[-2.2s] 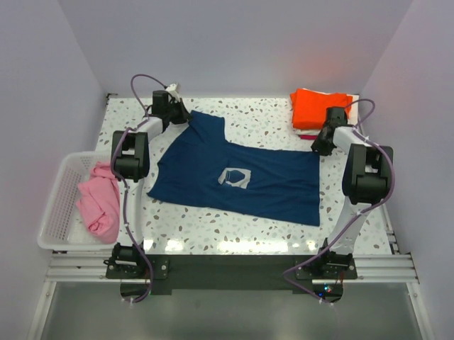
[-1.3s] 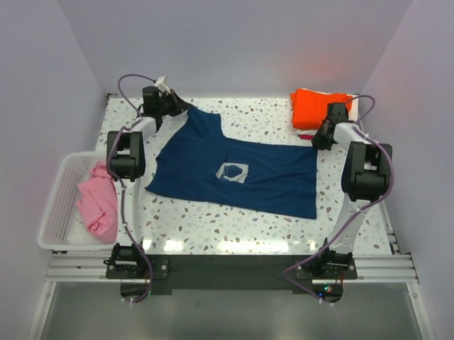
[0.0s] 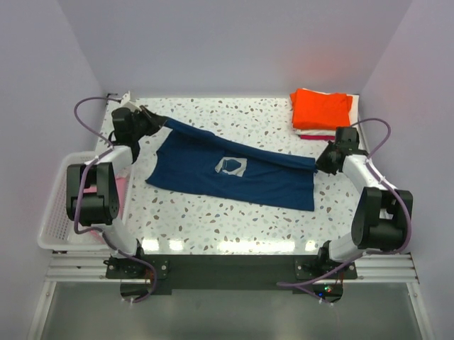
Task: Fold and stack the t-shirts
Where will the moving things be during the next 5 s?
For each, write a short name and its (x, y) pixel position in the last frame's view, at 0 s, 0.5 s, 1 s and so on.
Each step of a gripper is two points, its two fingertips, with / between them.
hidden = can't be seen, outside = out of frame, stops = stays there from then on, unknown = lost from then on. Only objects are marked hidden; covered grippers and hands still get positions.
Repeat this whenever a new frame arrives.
robot's left gripper: (166, 118)/(166, 118) (159, 140)/(159, 140) (155, 155)/(155, 155) (153, 159)/(155, 157) (166, 148)/(171, 143) (202, 157)/(206, 155) (208, 163)/(209, 163) stops
robot's right gripper: (317, 167)/(317, 167) (315, 175)/(315, 175) (314, 174)/(314, 174) (311, 180)/(314, 183) (291, 157)/(296, 160) (281, 163)/(291, 166) (289, 179)/(291, 179) (290, 174)/(294, 175) (307, 174)/(318, 178) (307, 176)/(315, 179) (311, 177)/(311, 177)

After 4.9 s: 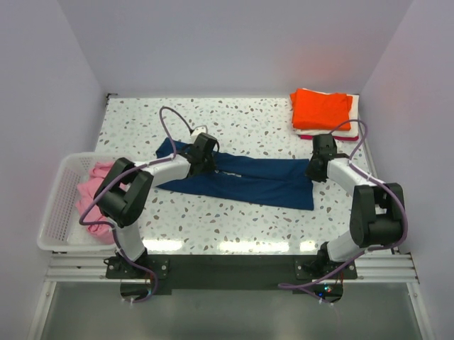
robot's left gripper: (208, 165)/(212, 165) (210, 163)/(210, 163) (206, 163)/(212, 162) (210, 165)/(210, 165) (208, 162)/(208, 162) (206, 170)/(206, 170) (202, 167)/(209, 166) (182, 157)/(186, 155) (185, 149)/(193, 146) (187, 154)/(189, 153) (194, 155)/(194, 155)
robot's right gripper: (310, 177)/(311, 178) (312, 175)/(312, 175) (315, 173)/(315, 173) (314, 182)/(314, 182) (314, 182)/(314, 182) (315, 189)/(315, 189) (313, 178)/(321, 182) (287, 173)/(297, 174) (281, 173)/(292, 174) stops

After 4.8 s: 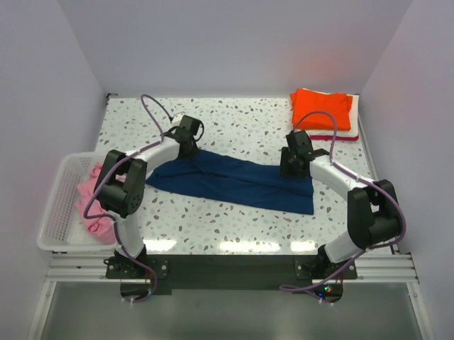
navy blue t-shirt: (231, 181) (231, 181) (231, 181) (231, 181) (231, 181) (232, 175) (218, 173) (213, 172) stops
robot's left gripper: (191, 153)/(191, 153) (195, 167)/(195, 167) (191, 179)/(191, 179) (186, 183)/(197, 179) (176, 164)/(180, 162) (184, 161)/(186, 160) (189, 130)/(194, 128) (202, 117)/(217, 114) (191, 144)/(201, 140) (182, 218)/(193, 216) (198, 232)/(210, 231)
robot's right gripper: (282, 174)/(292, 175) (281, 174)/(291, 175) (281, 175)/(291, 176) (282, 176)/(291, 177) (283, 177)/(292, 178) (284, 183)/(293, 184) (242, 212)/(251, 215) (220, 184)/(234, 185) (251, 203)/(263, 202) (251, 217)/(261, 216) (252, 217)/(261, 216)

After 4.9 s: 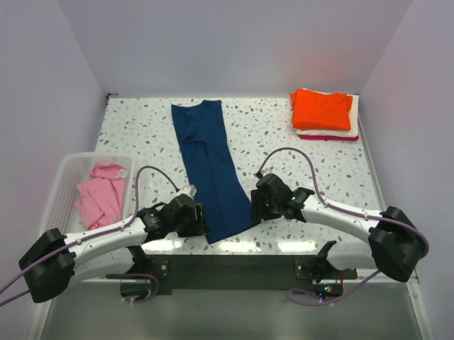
navy blue t-shirt: (213, 171) (213, 171) (212, 173) (212, 177) (211, 181) (211, 182) (211, 182) (211, 182) (211, 181) (211, 172) (210, 162)
robot's left gripper: (197, 232)/(209, 230) (206, 233)/(214, 232) (206, 234)/(206, 234) (194, 236)/(194, 236) (186, 243)/(192, 243) (185, 248)/(194, 248) (189, 252)/(196, 251) (193, 251)/(193, 251) (196, 241)/(196, 241) (192, 214)/(192, 214) (192, 182)/(192, 182)
robot's right gripper: (252, 217)/(262, 215) (250, 219)/(259, 217) (255, 220)/(256, 220) (256, 225)/(256, 225) (243, 246)/(248, 245) (247, 240)/(255, 238) (245, 241)/(252, 241) (242, 243)/(246, 243) (245, 246)/(245, 246) (235, 218)/(235, 218) (229, 181)/(229, 181)

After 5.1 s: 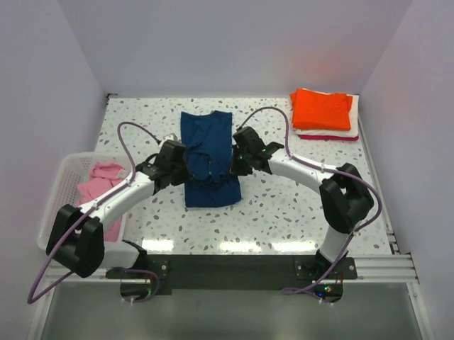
navy blue t-shirt: (210, 160) (209, 156) (209, 154) (209, 154) (209, 154) (211, 151) stops
robot's left gripper: (190, 176)/(190, 176) (189, 165)/(189, 165) (187, 158)/(188, 157) (182, 149)/(186, 147) (198, 159)/(198, 159) (192, 151)/(192, 151) (192, 151)/(192, 151) (180, 155)/(187, 151) (184, 194)/(192, 189) (189, 189)/(194, 186) (192, 188)/(192, 188)
robot's right gripper: (229, 173)/(229, 173) (226, 154)/(226, 154) (227, 153)/(227, 153) (231, 145)/(238, 147) (214, 158)/(218, 158) (226, 150)/(230, 151) (235, 148)/(241, 151) (246, 170)/(252, 172) (244, 180)/(250, 182) (240, 180)/(247, 182) (241, 182)/(242, 182)

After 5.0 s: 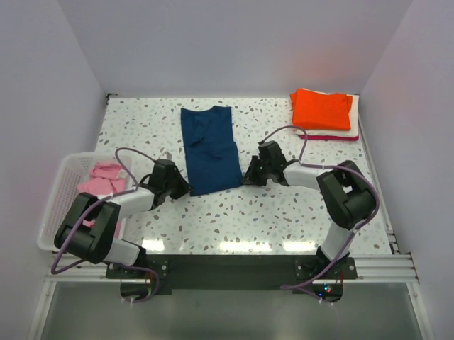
navy blue t-shirt: (211, 151) (212, 153) (214, 157) (216, 166) (218, 177) stops
robot's left gripper: (192, 188)/(192, 188) (190, 189)/(190, 189) (191, 192)/(191, 192) (189, 214)/(189, 214) (186, 207)/(192, 205) (202, 140)/(213, 139) (205, 142)/(215, 143) (212, 146)/(221, 148) (210, 144)/(213, 145) (199, 138)/(207, 139) (205, 138)/(211, 138)
robot's right gripper: (241, 182)/(242, 182) (249, 182)/(249, 182) (252, 186)/(252, 186) (254, 210)/(254, 210) (254, 212)/(267, 210) (243, 161)/(251, 162) (237, 160)/(243, 161) (238, 159)/(243, 160) (239, 160)/(244, 161) (246, 152)/(251, 154) (245, 153)/(250, 155)

